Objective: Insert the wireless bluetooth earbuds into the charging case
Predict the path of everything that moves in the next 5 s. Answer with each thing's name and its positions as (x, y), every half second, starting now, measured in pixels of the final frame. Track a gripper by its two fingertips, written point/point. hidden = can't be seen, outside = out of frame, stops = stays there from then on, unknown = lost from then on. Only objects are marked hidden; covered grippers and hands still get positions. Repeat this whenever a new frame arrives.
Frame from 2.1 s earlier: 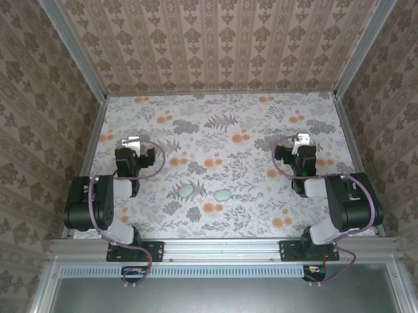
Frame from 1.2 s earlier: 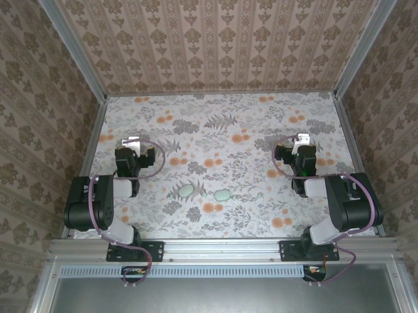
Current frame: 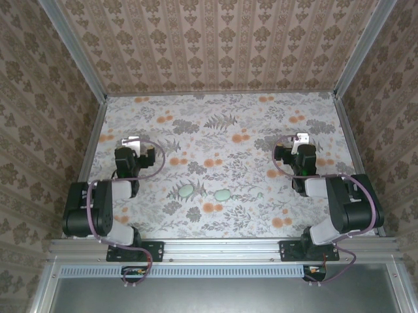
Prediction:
mint green charging case: (186, 190) (186, 190) (186, 190) hidden hidden hidden hidden hidden (235, 162) stops
robot's left gripper: (126, 148)/(149, 148) (116, 143)/(140, 138) (128, 174)/(149, 166) (129, 182)/(150, 172) (129, 182)/(149, 172) (131, 181)/(151, 171) (145, 171)/(163, 165) (179, 161)/(196, 169) (211, 149)/(222, 167) (228, 154)/(235, 169) (231, 159)/(236, 172)
robot's right gripper: (280, 144)/(302, 144) (256, 140)/(279, 138) (185, 187)/(204, 174) (180, 195)/(198, 180) (178, 197)/(194, 183) (184, 193)/(195, 183) (212, 166)/(225, 162) (227, 164)/(242, 160) (235, 159)/(252, 156) (262, 163)/(277, 168) (259, 160)/(273, 166)

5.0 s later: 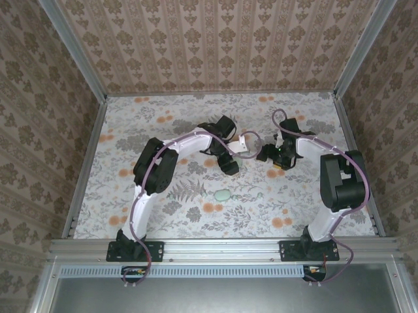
mint green charging case: (235, 163) (235, 163) (234, 162) (234, 160) (232, 161) (230, 164) (226, 158) (222, 145) (218, 132) (221, 125) (223, 125)
robot's left gripper: (231, 159)/(236, 172) (232, 162)/(235, 170) (233, 164)/(234, 170) (230, 159)/(232, 165) (229, 159)/(231, 166) (226, 163)/(228, 169) (220, 154)/(225, 166) (196, 131)/(207, 142) (200, 132)/(207, 144) (208, 124)/(212, 136) (219, 122)/(221, 134)
robot's right gripper: (259, 160)/(273, 165) (257, 160)/(269, 166) (254, 158)/(265, 166) (250, 156)/(259, 164) (236, 160)/(247, 168) (229, 160)/(235, 165) (225, 156)/(227, 158) (217, 143)/(218, 146) (218, 130)/(219, 133) (225, 121)/(225, 124) (227, 122)/(227, 126)

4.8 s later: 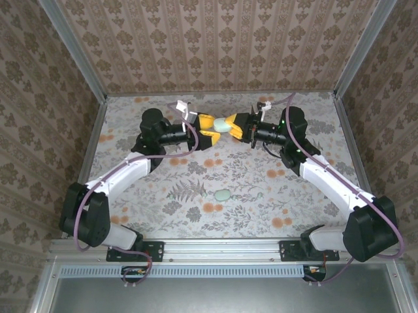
mint green charging case: (223, 125) (223, 125) (223, 126) (224, 127) (222, 129) (220, 132) (219, 134) stops
robot's left gripper: (217, 123)/(219, 135) (221, 125)/(222, 132) (223, 125)/(224, 134) (224, 127)/(224, 133) (219, 129)/(220, 135) (217, 136)/(217, 141) stops
robot's right gripper: (227, 122)/(227, 125) (227, 122)/(227, 126) (227, 123)/(227, 126) (227, 121)/(227, 129) (239, 121)/(244, 126) (227, 137)/(238, 130) (221, 140)/(231, 132) (224, 133)/(236, 127) (227, 134)/(237, 128) (220, 140)/(228, 132) (219, 139)/(228, 130)

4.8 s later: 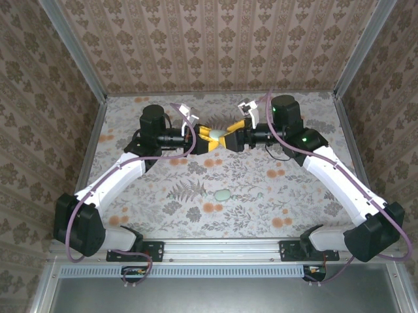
mint green charging case: (217, 136) (217, 135) (219, 135) (220, 134) (214, 128) (193, 119) (184, 117) stops
robot's left gripper: (218, 138)/(218, 143) (218, 138)/(218, 143) (217, 135)/(218, 140) (220, 140)/(220, 145) (215, 134)/(215, 139) (191, 124)/(193, 127) (185, 123)/(187, 126) stops
robot's right gripper: (220, 139)/(228, 130) (219, 139)/(228, 129) (221, 133)/(232, 124) (227, 115)/(242, 109) (231, 117)/(246, 112) (220, 150)/(234, 149) (189, 188)/(202, 188) (173, 199)/(181, 200) (168, 197)/(176, 198) stops

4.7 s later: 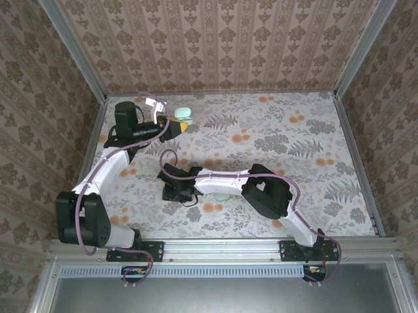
mint green charging case: (184, 117) (184, 117) (185, 118) (194, 123) (206, 126) (213, 127) (215, 127) (217, 129) (218, 130) hidden hidden
robot's left gripper: (184, 123)/(186, 125) (183, 123)/(186, 125) (183, 123)/(186, 125) (194, 130)/(196, 134) (207, 131)/(208, 135) (213, 132)/(214, 137) (217, 133)/(219, 138) stops
robot's right gripper: (168, 196)/(175, 197) (170, 196)/(175, 197) (184, 189)/(188, 190) (217, 160)/(220, 161) (232, 141)/(235, 142) (224, 131)/(227, 132) (218, 131)/(222, 132) (217, 132)/(220, 133) (216, 132)/(220, 132) (215, 133)/(220, 133) (213, 133)/(222, 133)

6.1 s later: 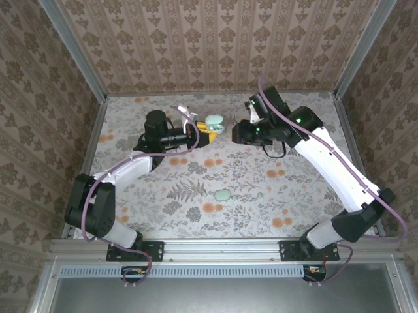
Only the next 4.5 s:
robot's right gripper: (235, 137)/(244, 138) (253, 163)/(262, 164) (258, 184)/(266, 184) (257, 189)/(264, 189) (257, 192)/(263, 192) (256, 193)/(262, 193) (255, 194)/(262, 194) (256, 196)/(262, 196) (256, 196)/(261, 196) (257, 193)/(260, 192)

